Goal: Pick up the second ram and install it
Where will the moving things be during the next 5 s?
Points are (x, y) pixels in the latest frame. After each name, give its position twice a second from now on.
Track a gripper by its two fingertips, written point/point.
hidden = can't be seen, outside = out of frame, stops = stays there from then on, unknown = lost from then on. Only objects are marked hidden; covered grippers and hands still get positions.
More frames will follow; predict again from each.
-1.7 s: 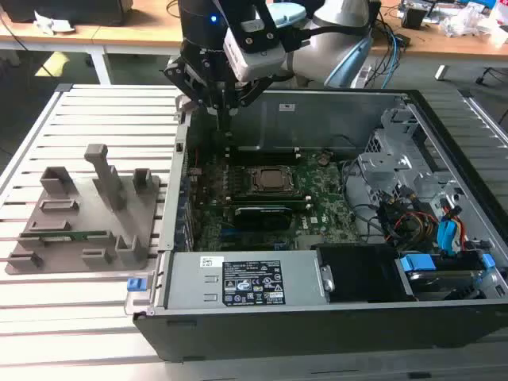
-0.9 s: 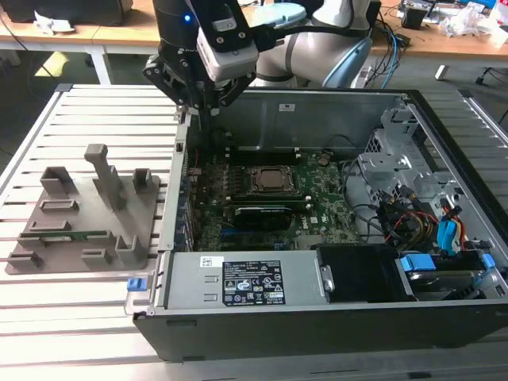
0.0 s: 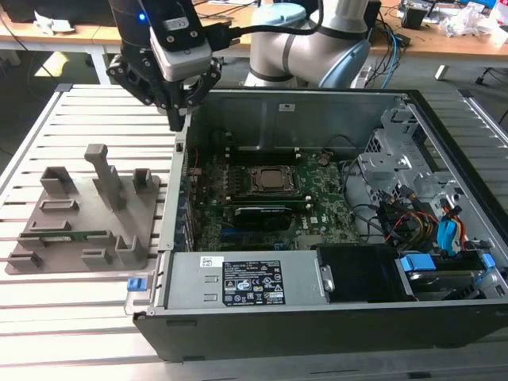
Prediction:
black robot gripper: (173, 131)/(179, 131) (154, 131)/(160, 131) (137, 131)/(143, 131) (123, 131)/(130, 131) (110, 131)/(116, 131) (97, 131)/(103, 131) (85, 131)/(91, 131) (73, 131)/(79, 131) (61, 131)/(67, 131) (49, 131)/(56, 131) (37, 132)/(44, 131)

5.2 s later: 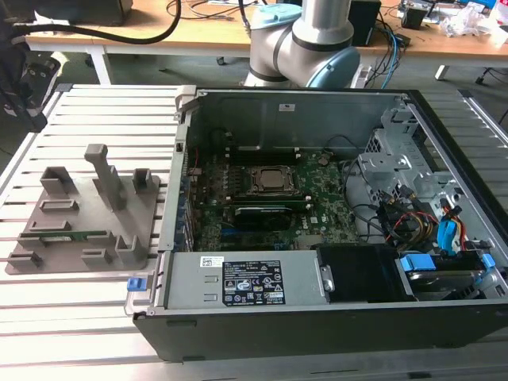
black robot gripper: (33, 132)/(39, 131) (31, 132)/(37, 132) (24, 135)/(31, 135) stops

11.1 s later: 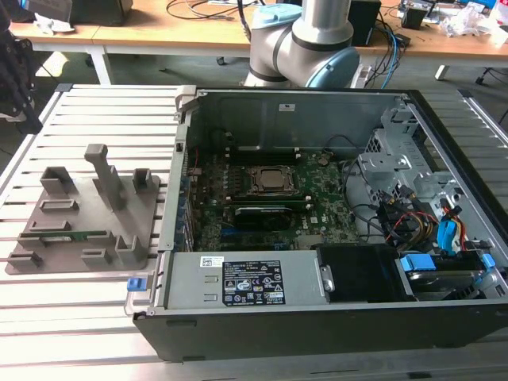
black robot gripper: (31, 134)/(35, 130) (29, 135)/(33, 130) (27, 137)/(33, 129) (25, 141)/(35, 128) (29, 146)/(38, 133) (32, 152)/(41, 139) (35, 157)/(44, 144) (38, 163)/(47, 150) (40, 166)/(49, 153) (42, 170)/(51, 157) (45, 175)/(54, 162)

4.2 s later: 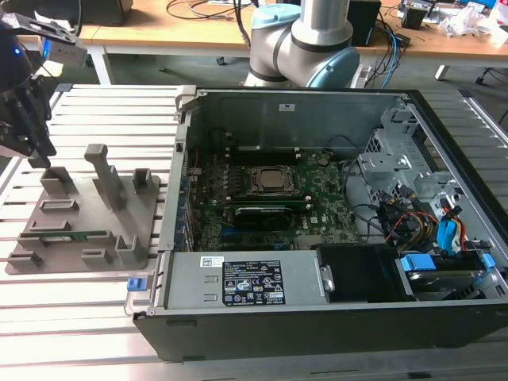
black robot gripper: (41, 167)/(50, 155) (43, 172)/(52, 159) (46, 176)/(55, 164) (48, 180)/(57, 167) (51, 184)/(60, 171) (54, 188)/(62, 175) (57, 192)/(65, 179) (60, 197)/(67, 185) (63, 204)/(70, 192) (63, 216)/(70, 204) (63, 228)/(70, 215)

